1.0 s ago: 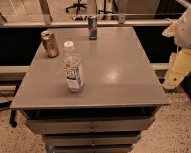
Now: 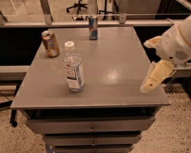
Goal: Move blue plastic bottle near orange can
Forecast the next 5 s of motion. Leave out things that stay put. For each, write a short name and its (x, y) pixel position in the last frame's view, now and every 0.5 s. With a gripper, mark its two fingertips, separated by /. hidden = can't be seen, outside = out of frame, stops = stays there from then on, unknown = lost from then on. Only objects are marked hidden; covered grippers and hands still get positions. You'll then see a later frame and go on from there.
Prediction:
clear plastic tea bottle: (73, 68) (73, 68) (73, 68) (73, 68) (73, 69) (75, 68) (88, 56) (99, 45) (98, 44) (87, 39) (77, 33)
robot gripper: (142, 90)/(145, 44) (117, 88)/(124, 45) (92, 86)/(102, 45) (72, 87)/(85, 48) (67, 83)/(77, 56) (68, 75)/(76, 59) (83, 62)/(90, 47) (94, 52)/(101, 37) (92, 51)/(99, 36) (81, 45)/(88, 32) (72, 39)/(78, 27)

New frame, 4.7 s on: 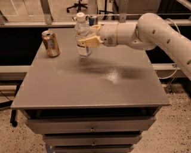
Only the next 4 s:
clear plastic tea bottle: (83, 36) (74, 32) (67, 31) (63, 32) (62, 35) (63, 34) (63, 34) stops
robot gripper: (78, 42)/(84, 30) (69, 37)/(75, 25) (63, 36)/(68, 24) (59, 36)/(64, 25) (58, 38)/(63, 27) (58, 42)/(65, 26) (59, 45)/(68, 24) (71, 46)/(80, 21) (90, 44)/(101, 15)

